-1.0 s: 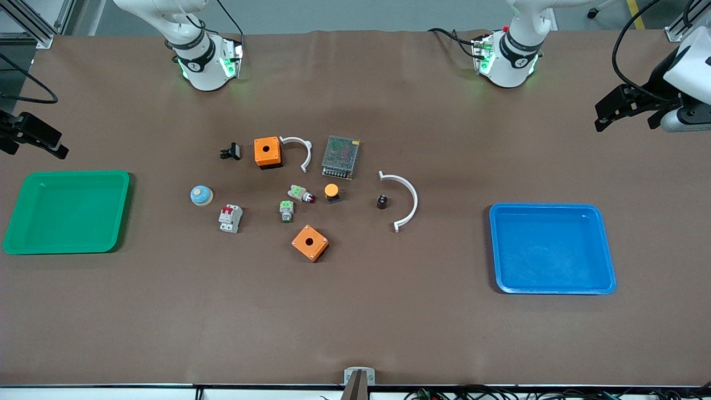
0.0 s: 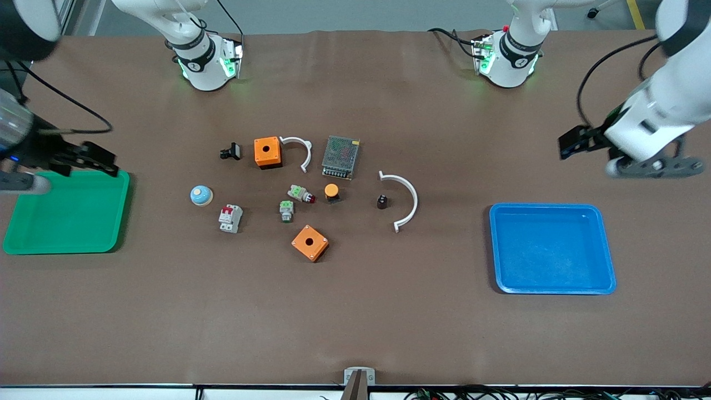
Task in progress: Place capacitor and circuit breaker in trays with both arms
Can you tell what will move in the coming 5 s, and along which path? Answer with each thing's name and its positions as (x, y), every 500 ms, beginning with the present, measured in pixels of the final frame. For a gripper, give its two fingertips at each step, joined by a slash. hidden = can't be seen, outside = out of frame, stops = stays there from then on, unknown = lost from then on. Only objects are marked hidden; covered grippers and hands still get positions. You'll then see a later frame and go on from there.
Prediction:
white circuit breaker with red switches: (230, 219) (230, 219) (230, 219) (230, 219) (230, 219) (229, 219) (225, 219) (184, 215) (103, 213) (66, 216) (66, 220)
small black capacitor: (382, 202) (382, 202) (382, 202) (382, 202) hidden hidden hidden hidden hidden (449, 237) (491, 241)
robot's left gripper: (563, 156)/(608, 155) (485, 205)/(523, 202) (412, 221)/(443, 211) (386, 218)/(408, 207) (379, 208)/(395, 199) (378, 208)/(393, 200) (375, 206)/(388, 199) (377, 207)/(386, 202) (394, 227)/(403, 221) (465, 251)/(475, 247) (524, 256)/(535, 252)
robot's right gripper: (73, 173)/(116, 173) (158, 205)/(197, 199) (187, 213)/(222, 210) (200, 220)/(230, 219) (210, 217)/(238, 217) (217, 217)/(240, 217) (223, 217)/(234, 218) (183, 213)/(196, 215) (81, 209)/(95, 213) (45, 224)/(58, 226) (54, 225)/(66, 226)

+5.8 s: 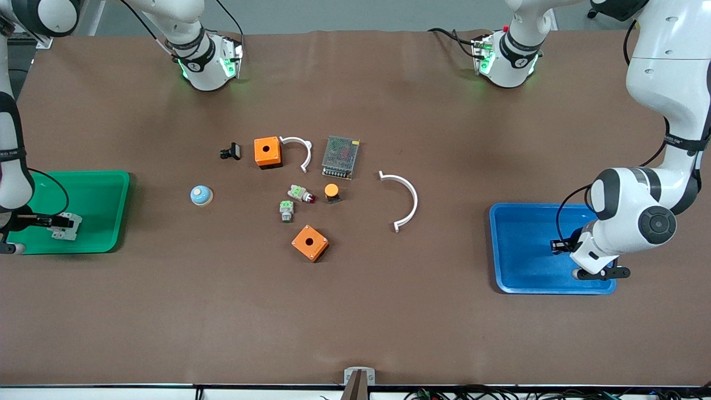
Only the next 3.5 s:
robot's left gripper: (555, 249)/(566, 248) (551, 249)/(570, 247) (564, 247)/(599, 246) (597, 211)/(641, 211) (614, 145)/(664, 144) (606, 132)/(656, 131) (607, 129)/(657, 127) (599, 126)/(649, 126)
robot's right gripper: (48, 222)/(70, 224) outside/(36, 185) (48, 169)/(87, 173) (71, 172)/(111, 178) (42, 172)/(85, 180) (32, 172)/(75, 180) (32, 172)/(74, 179) (17, 166)/(59, 174)

